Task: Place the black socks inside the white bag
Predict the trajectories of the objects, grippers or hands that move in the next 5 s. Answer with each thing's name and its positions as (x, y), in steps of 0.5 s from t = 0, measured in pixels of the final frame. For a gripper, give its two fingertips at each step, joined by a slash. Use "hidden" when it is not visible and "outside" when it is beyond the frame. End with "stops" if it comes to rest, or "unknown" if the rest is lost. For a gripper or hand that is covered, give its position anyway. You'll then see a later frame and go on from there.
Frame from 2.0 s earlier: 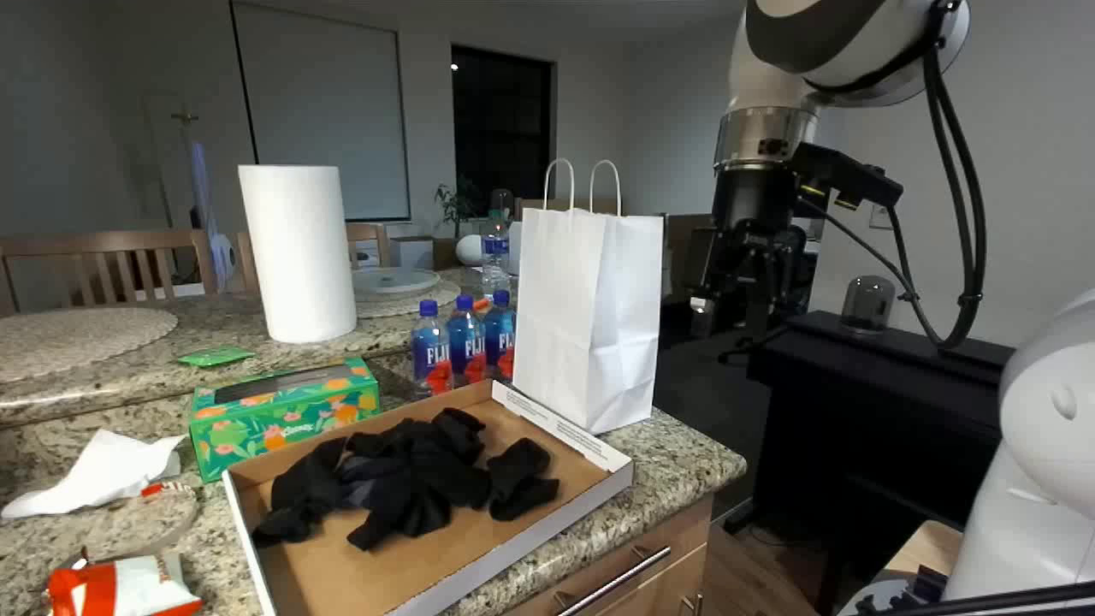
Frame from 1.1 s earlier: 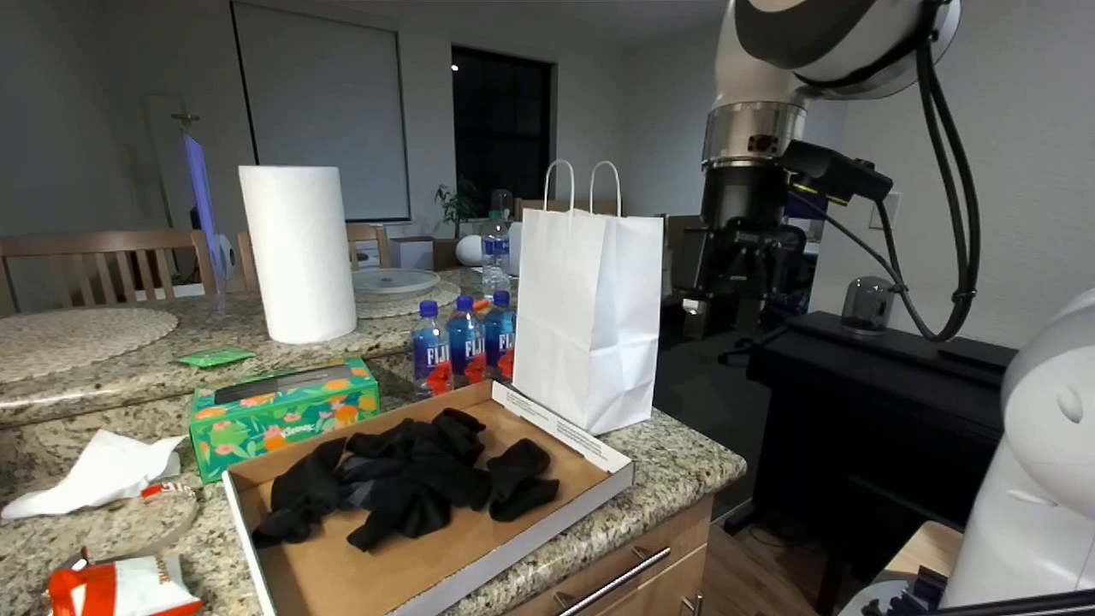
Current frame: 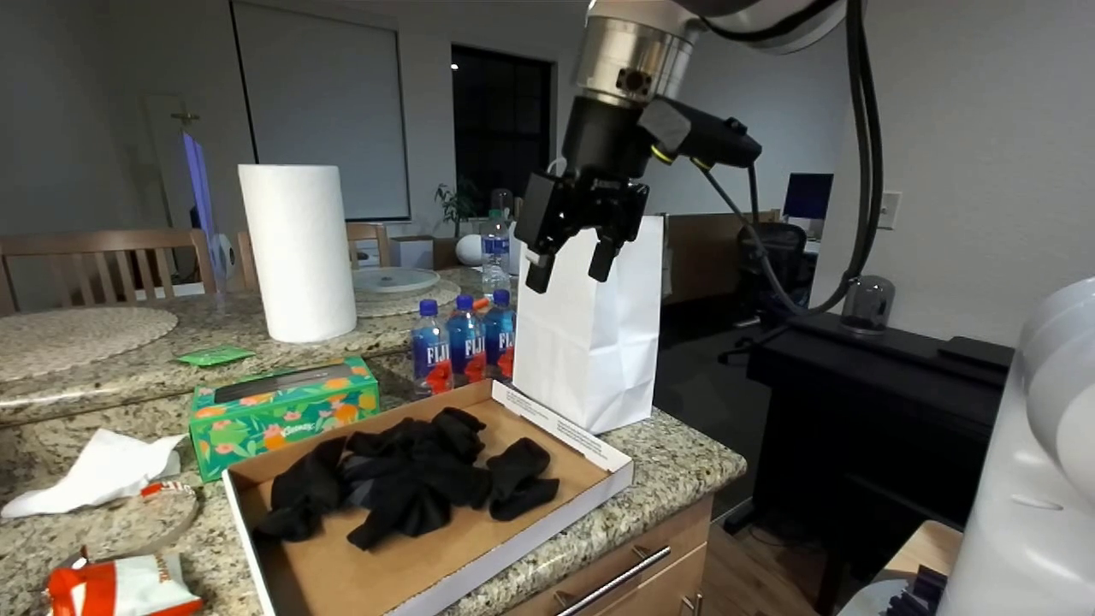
gripper: (596, 280)/(539, 290) (590, 278)/(533, 287) (519, 286)/(458, 300) (511, 357)/(451, 383) (504, 365)/(443, 391) (474, 407)/(415, 438) (468, 449)/(410, 481) (443, 472)/(410, 491) (434, 477)/(431, 479) (432, 461)/(427, 463) (425, 407)/(419, 409)

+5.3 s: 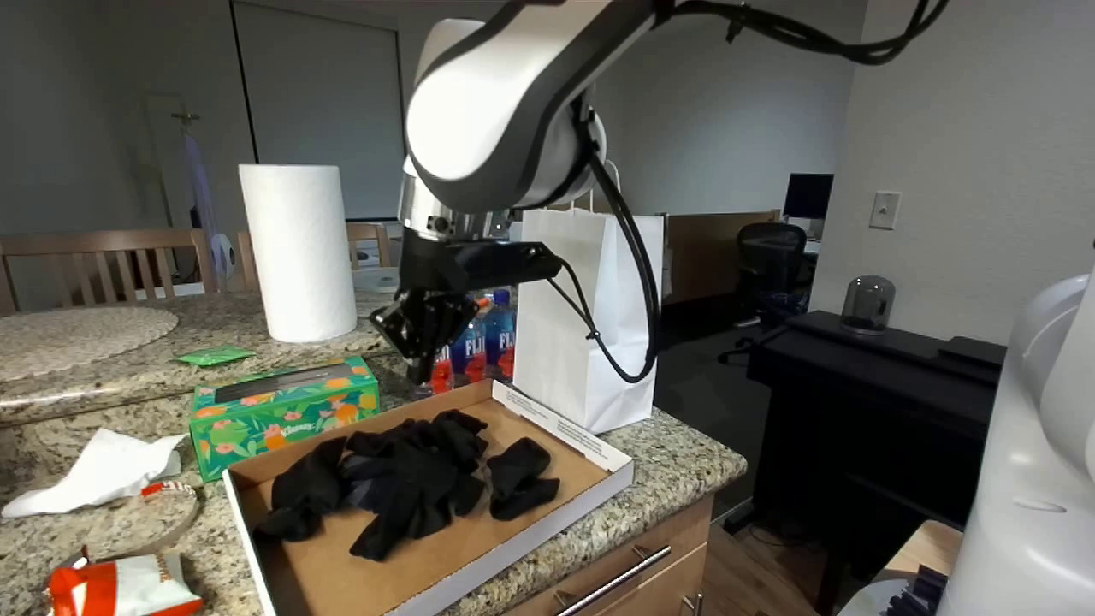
black sock: (423, 471) (423, 471) (423, 471) (423, 471) (422, 469) (416, 453) (409, 412) (406, 344) (439, 218) (475, 103) (541, 61)
gripper: (421, 381)/(416, 382) (435, 393)/(422, 398) (450, 441)/(409, 462) (435, 453)/(399, 474) (417, 457)/(409, 462) (410, 430)/(404, 433) (396, 393)/(390, 396) (398, 322)/(392, 323) (435, 201)/(429, 201) (474, 77)/(468, 75) (544, 44)/(539, 41)

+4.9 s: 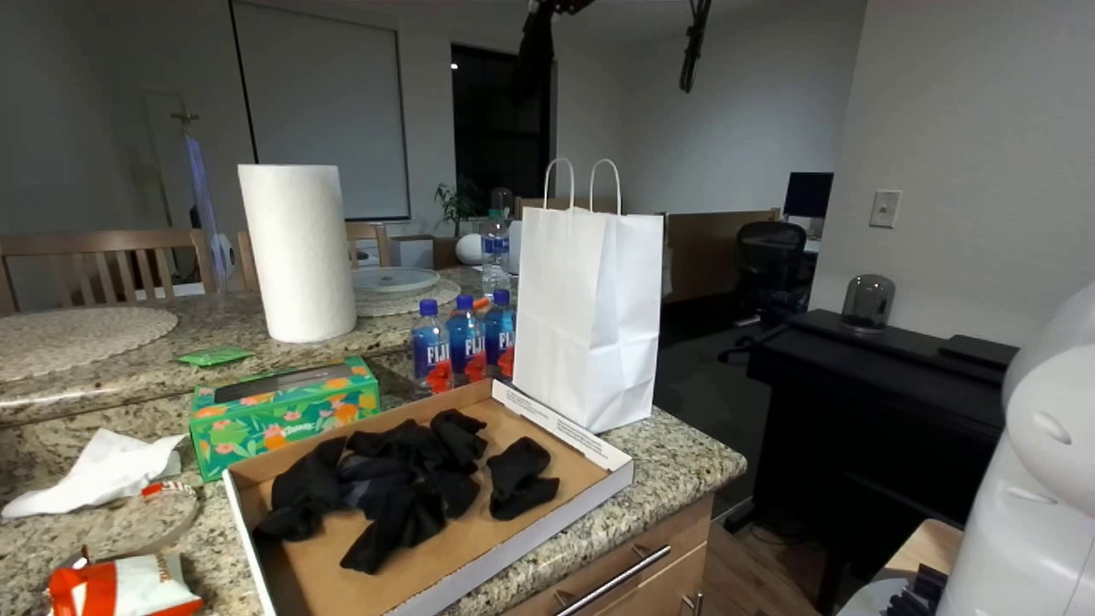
black sock: (534, 58) (584, 84) (604, 123) (602, 159) (600, 188) hidden hidden hidden hidden hidden hidden
gripper: (535, 42)/(530, 39) (591, 66)/(586, 63) (608, 111)/(603, 109) (603, 144)/(598, 142) (601, 172)/(596, 170) (604, 173)/(588, 168) (620, 162)/(579, 149) (615, 124)/(560, 102) (538, 160)/(476, 140) (493, 248)/(429, 243) (484, 324)/(426, 333)

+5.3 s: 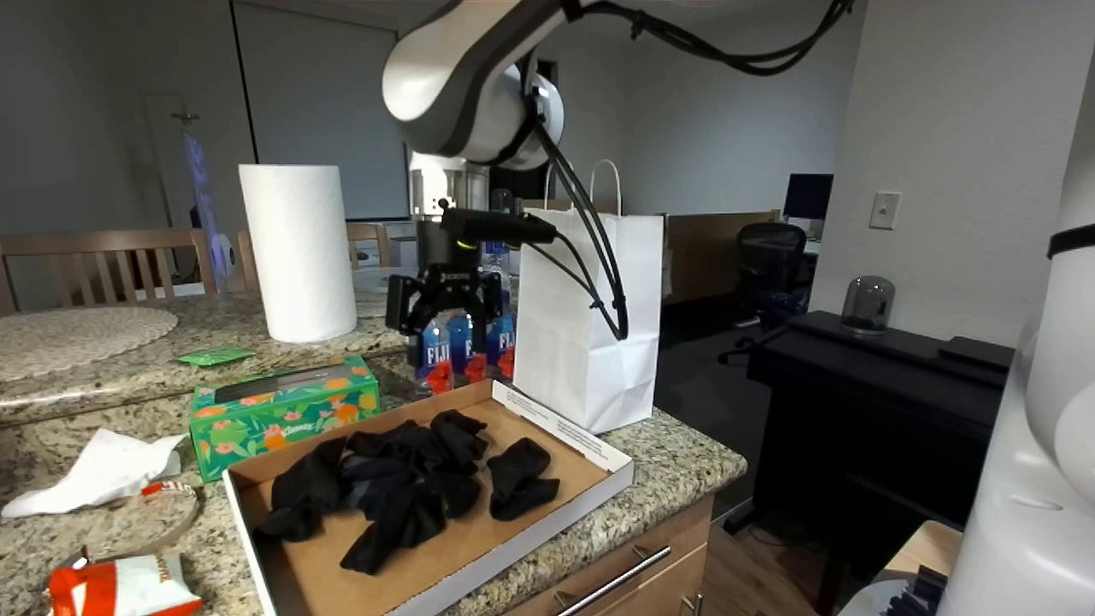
black sock: (455, 438) (455, 438) (455, 438) (455, 438) (459, 443) (460, 443) (456, 409) (449, 348) (469, 276) (485, 185) (507, 135)
gripper: (478, 353)/(420, 366) (481, 393)/(423, 412) (482, 405)/(424, 423) (494, 426)/(437, 443) (482, 442)/(451, 452) (467, 446)/(460, 448) (464, 411)/(458, 413) (457, 345)/(452, 345) (482, 268)/(476, 268) (500, 175)/(495, 175) (514, 121)/(508, 120)

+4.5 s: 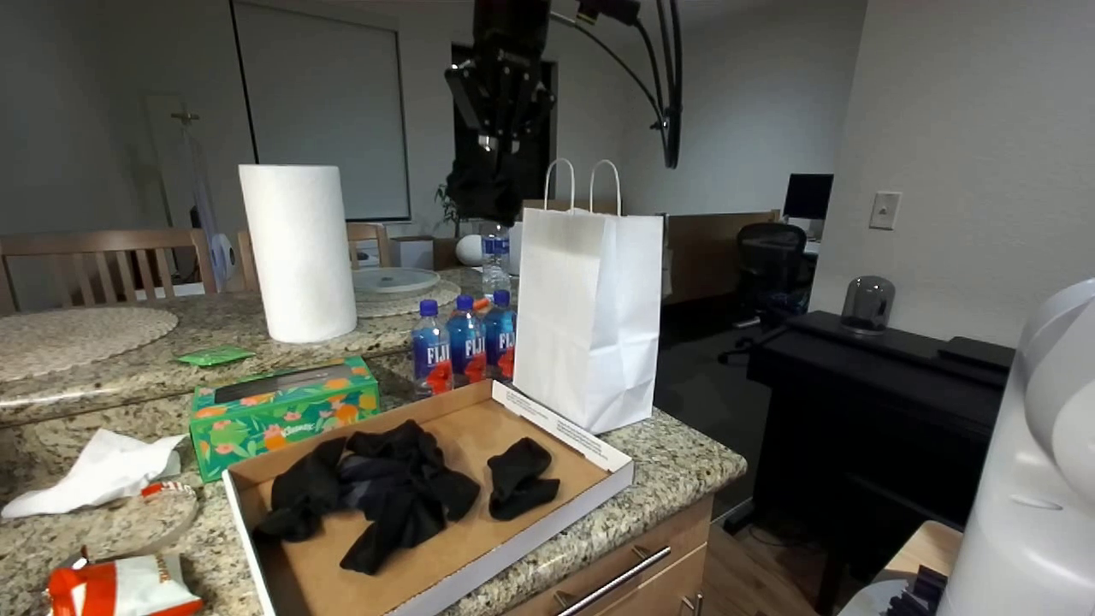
black sock: (484, 188) (503, 139) (551, 102) (583, 110) (586, 154) (588, 186) (591, 200) hidden hidden hidden hidden
gripper: (500, 179)/(494, 179) (511, 125)/(506, 123) (559, 88)/(555, 86) (601, 94)/(596, 91) (596, 144)/(592, 142) (592, 180)/(588, 178) (596, 190)/(592, 188) (605, 193)/(580, 180) (616, 170)/(569, 142) (574, 132)/(518, 96) (504, 188)/(439, 158)

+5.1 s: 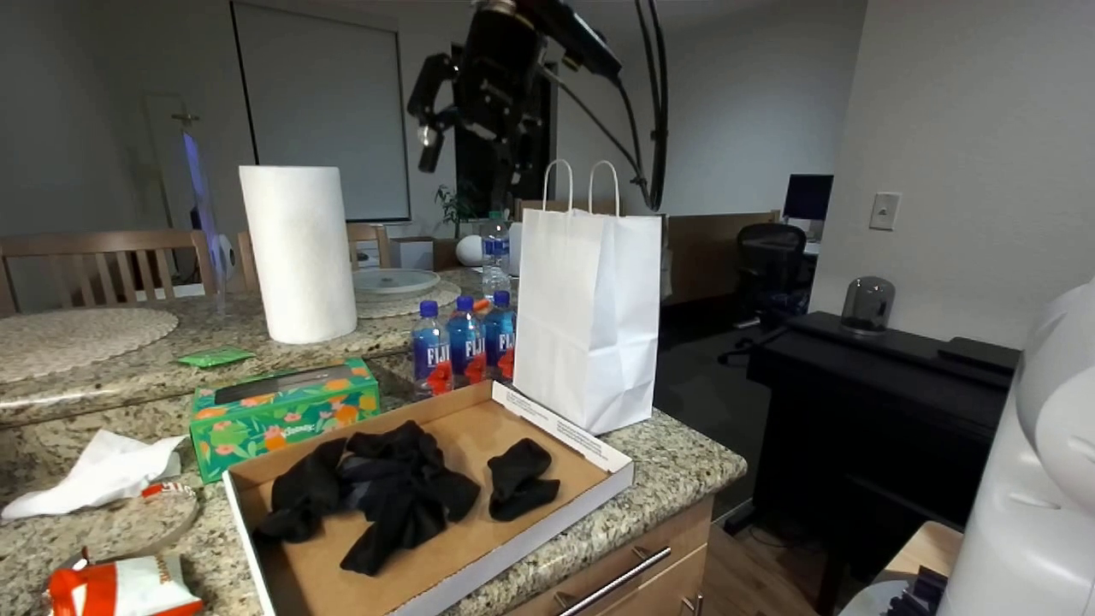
black sock: (433, 476) (433, 476) (433, 476) (433, 476) (433, 476) (437, 473) (435, 451) (431, 424) (443, 349) (456, 270) (467, 202)
gripper: (496, 202)/(430, 175) (472, 306)/(409, 307) (446, 373)/(385, 384) (451, 433)/(388, 451) (458, 468)/(408, 486) (444, 478)/(424, 485) (452, 467)/(446, 469) (445, 418)/(439, 420) (448, 339)/(442, 340) (455, 240)/(448, 240) (503, 167)/(497, 167)

